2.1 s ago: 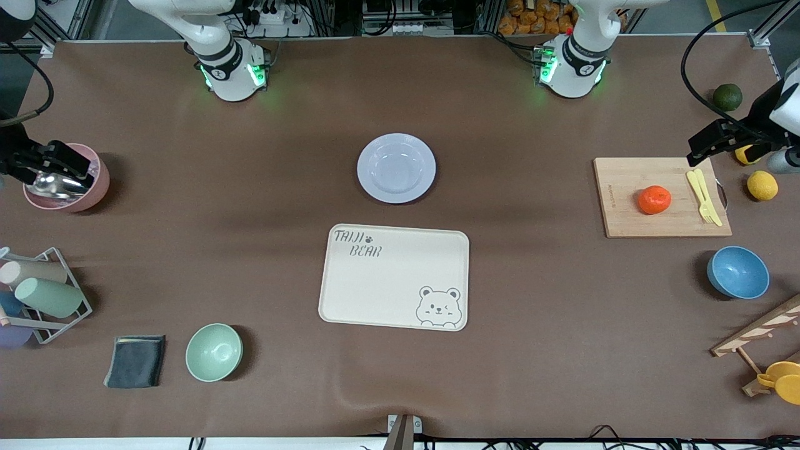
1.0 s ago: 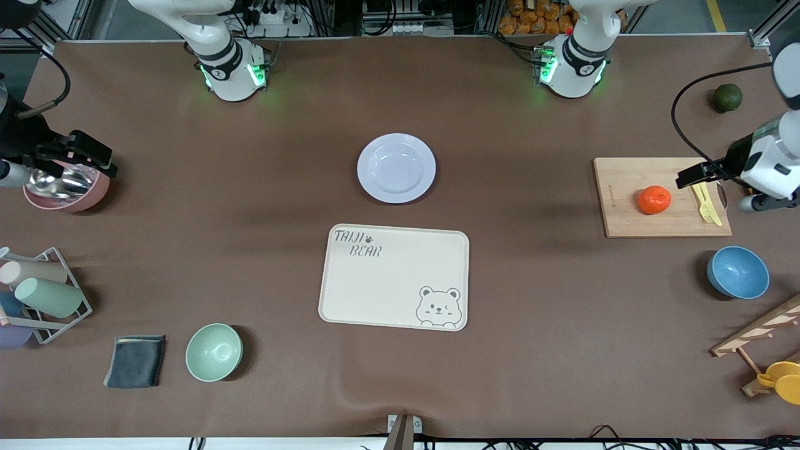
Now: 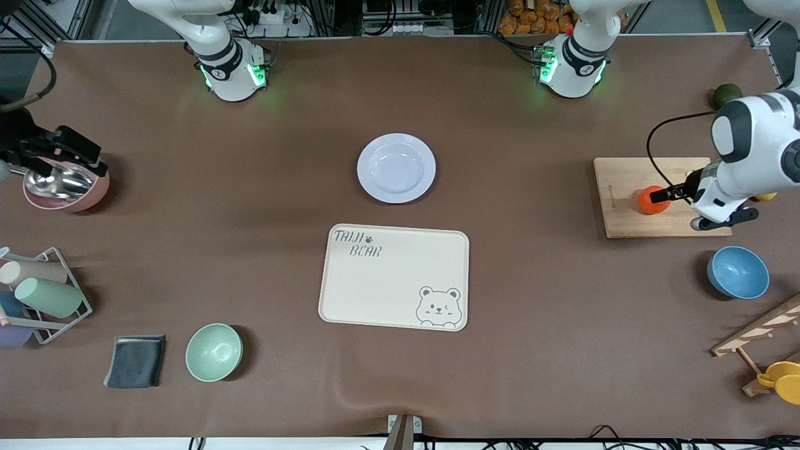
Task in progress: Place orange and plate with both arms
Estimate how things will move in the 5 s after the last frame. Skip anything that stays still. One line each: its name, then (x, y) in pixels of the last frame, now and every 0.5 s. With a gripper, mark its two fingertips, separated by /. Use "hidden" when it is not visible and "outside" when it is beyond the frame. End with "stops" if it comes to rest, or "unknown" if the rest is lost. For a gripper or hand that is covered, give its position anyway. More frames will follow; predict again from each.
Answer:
orange: (654, 200) (654, 200) (654, 200) (652, 203) (626, 215) hidden hidden hidden hidden hidden (396, 164)
robot's left gripper: (653, 199)/(686, 191) (641, 203)/(673, 196) (641, 204)/(673, 197) (642, 204)/(666, 199) (616, 217)/(644, 217) (496, 196)/(524, 195) (404, 159)/(429, 154) (385, 158)/(408, 153) (380, 168)/(409, 161) (420, 186)/(456, 174) (586, 204)/(628, 186)
robot's right gripper: (52, 173)/(102, 172) (105, 177)/(152, 173) (145, 181)/(188, 175) (160, 174)/(199, 168) (193, 177)/(225, 171) (220, 187)/(247, 182) (239, 192)/(259, 188) (267, 198)/(283, 190) (290, 195)/(304, 186) (305, 195)/(316, 185) (324, 190)/(333, 180)

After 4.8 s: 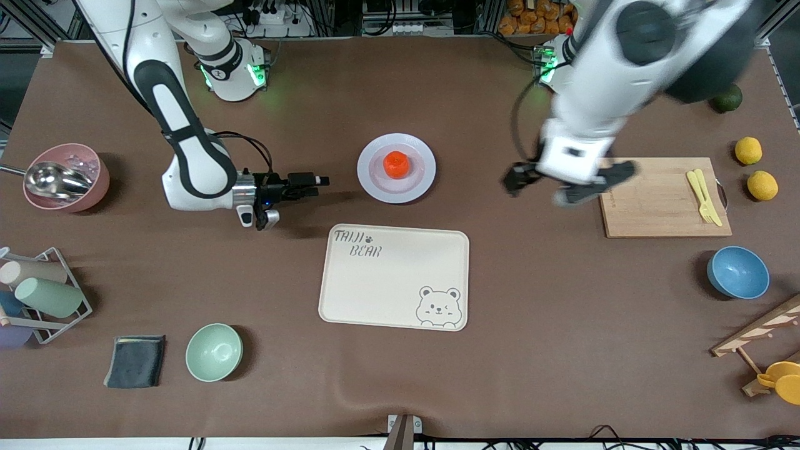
orange: (396, 164) (396, 164) (396, 164) (396, 164) (398, 163) (411, 171) (415, 172) (411, 174) (403, 191) (402, 237) (406, 261)
white round plate: (396, 167) (396, 167) (397, 167) (397, 167) (398, 167) (402, 166) (404, 165) (401, 166) (393, 181) (395, 226) (399, 249)
robot's left gripper: (513, 193)/(553, 176) (642, 204)/(688, 191) (677, 182)/(726, 175) (672, 181)/(721, 175) (674, 182)/(722, 175) (674, 182)/(723, 175) (674, 183)/(722, 176) (673, 183)/(722, 176) (673, 183)/(721, 177) (671, 184)/(720, 179) (669, 188)/(717, 182)
robot's right gripper: (318, 191)/(328, 181) (329, 191)/(337, 183) (351, 185)/(359, 178) (353, 184)/(360, 178) (365, 180)/(372, 175) (368, 178)/(368, 177) (370, 176)/(370, 175) (367, 174)/(367, 173) (355, 191)/(355, 191) (351, 229)/(352, 228) (361, 252)/(361, 252)

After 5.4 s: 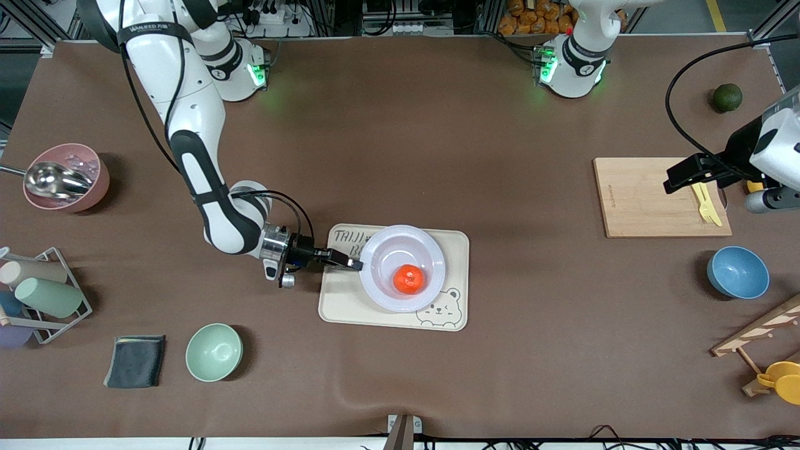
robot's right gripper: (362, 267)/(362, 266) (364, 268)/(365, 267) (359, 267)/(363, 264) (346, 270)/(350, 266) (334, 263)/(340, 262) (281, 266)/(293, 265) (196, 263)/(219, 258) (133, 262)/(165, 255) (68, 219)/(108, 209) (26, 166)/(73, 158) (43, 183)/(94, 179)

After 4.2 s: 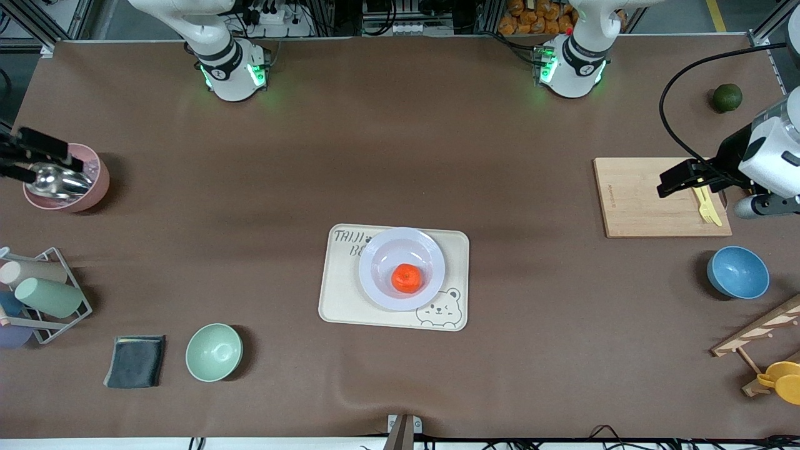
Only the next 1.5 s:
robot's right gripper: (37, 178)/(81, 168) (37, 171)/(87, 167) (44, 186)/(94, 183) (45, 186)/(95, 182)

